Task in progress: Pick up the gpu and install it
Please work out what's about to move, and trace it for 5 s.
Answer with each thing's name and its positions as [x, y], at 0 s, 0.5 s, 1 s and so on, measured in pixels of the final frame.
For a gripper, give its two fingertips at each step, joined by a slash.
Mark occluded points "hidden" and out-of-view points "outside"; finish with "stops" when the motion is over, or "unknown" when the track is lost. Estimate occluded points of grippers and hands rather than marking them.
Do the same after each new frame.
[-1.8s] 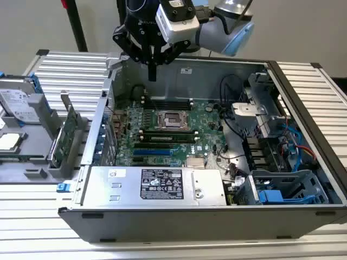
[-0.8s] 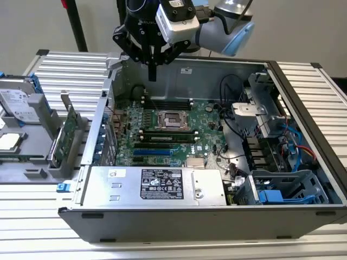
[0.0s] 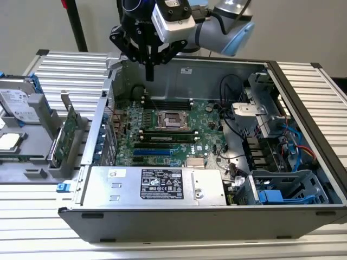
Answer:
gripper: [150, 79]/[150, 79] [146, 78]/[146, 78] [142, 78]/[142, 78] [140, 78]/[140, 78] [138, 78]/[138, 78] [138, 78]/[138, 78] [135, 78]/[135, 78] [130, 78]/[130, 78] [125, 78]/[125, 78] [121, 77]/[121, 77] [116, 77]/[116, 77]

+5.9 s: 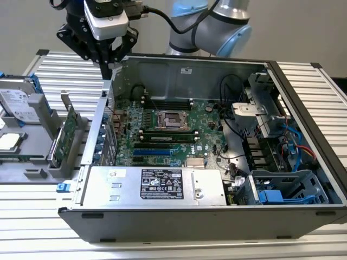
gripper: [107, 77]/[107, 77] [102, 77]/[102, 77] [96, 77]/[96, 77] [92, 76]/[92, 76] [87, 76]/[87, 76] [83, 76]/[83, 76] [79, 76]/[79, 76] [75, 76]/[75, 76] [71, 76]/[71, 76] [68, 75]/[68, 75] [65, 75]/[65, 75]

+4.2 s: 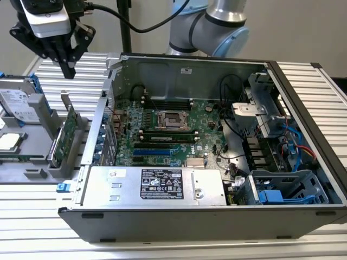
gripper: [70, 76]/[70, 76] [67, 75]/[67, 75] [64, 75]/[64, 75] [60, 75]/[60, 75] [57, 75]/[57, 75] [54, 75]/[54, 75] [52, 75]/[52, 75] [48, 75]/[48, 75] [44, 75]/[44, 75] [40, 74]/[40, 74] [37, 74]/[37, 74]

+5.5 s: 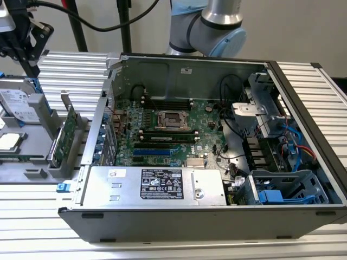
gripper: [33, 74]/[33, 74] [31, 74]/[31, 74] [29, 74]/[29, 74] [29, 74]/[29, 74] [29, 74]/[29, 74] [50, 70]/[2, 66] [50, 70]/[2, 66] [50, 69]/[2, 66] [50, 69]/[2, 66] [53, 70]/[5, 67] [55, 72]/[7, 69]

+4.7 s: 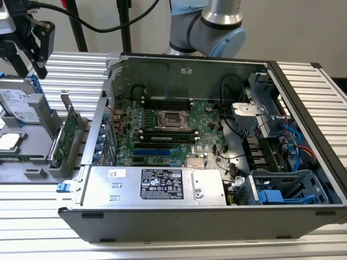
gripper: [54, 71]/[6, 68] [55, 72]/[7, 70] [55, 72]/[7, 70] [56, 73]/[7, 71] [56, 73]/[8, 71] [56, 74]/[8, 72] [56, 75]/[8, 73] stops

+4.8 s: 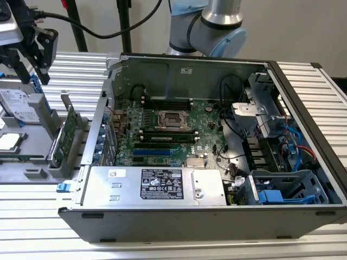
gripper: [57, 77]/[9, 75] [57, 77]/[9, 75] [57, 78]/[9, 76] [57, 78]/[10, 76] [57, 80]/[10, 78] [57, 81]/[9, 79] [57, 81]/[9, 80] [57, 83]/[10, 81] [57, 85]/[10, 83] [58, 87]/[10, 85] [58, 88]/[11, 86]

